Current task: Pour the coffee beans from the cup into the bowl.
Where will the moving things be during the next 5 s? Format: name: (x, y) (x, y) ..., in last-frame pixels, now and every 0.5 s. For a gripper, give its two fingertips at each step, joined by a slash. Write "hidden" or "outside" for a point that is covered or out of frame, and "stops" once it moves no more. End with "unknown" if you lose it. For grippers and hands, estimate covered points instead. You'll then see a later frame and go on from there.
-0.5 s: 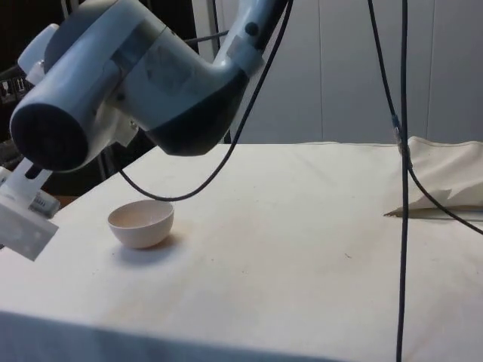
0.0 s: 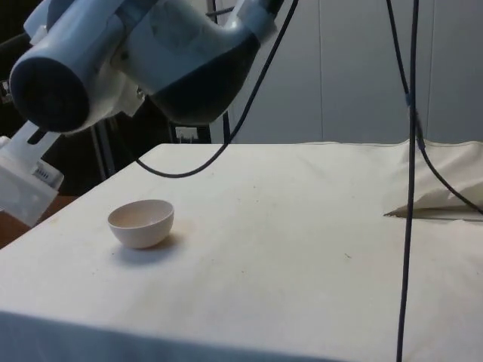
small brown cup: hidden hidden hidden (164, 73) (171, 75) (179, 78) (185, 83) (194, 91) (207, 102) (218, 114) (228, 124)
robot gripper: (158, 95)/(166, 89) (158, 84)/(166, 78) (158, 73)/(166, 67) (161, 67)/(169, 61) (167, 68)/(175, 62) (174, 71)/(182, 65) (181, 75)/(188, 69) (190, 82)/(197, 76) (203, 94)/(211, 88) (214, 105)/(222, 99) (225, 115)/(232, 109)

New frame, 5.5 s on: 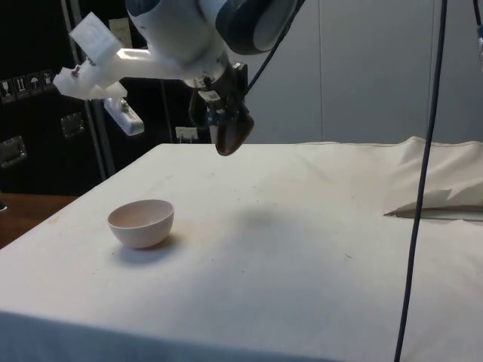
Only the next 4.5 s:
small brown cup: (234, 134) (239, 143) (243, 153) (245, 165) (242, 180) (239, 192) (243, 197) stops
robot gripper: (231, 124)/(239, 118) (237, 134)/(244, 129) (241, 145)/(248, 139) (243, 156)/(249, 151) (240, 170)/(247, 166) (238, 183)/(245, 178) (236, 188)/(248, 177) (234, 189)/(250, 163) (233, 181)/(250, 153) (232, 180)/(248, 154)

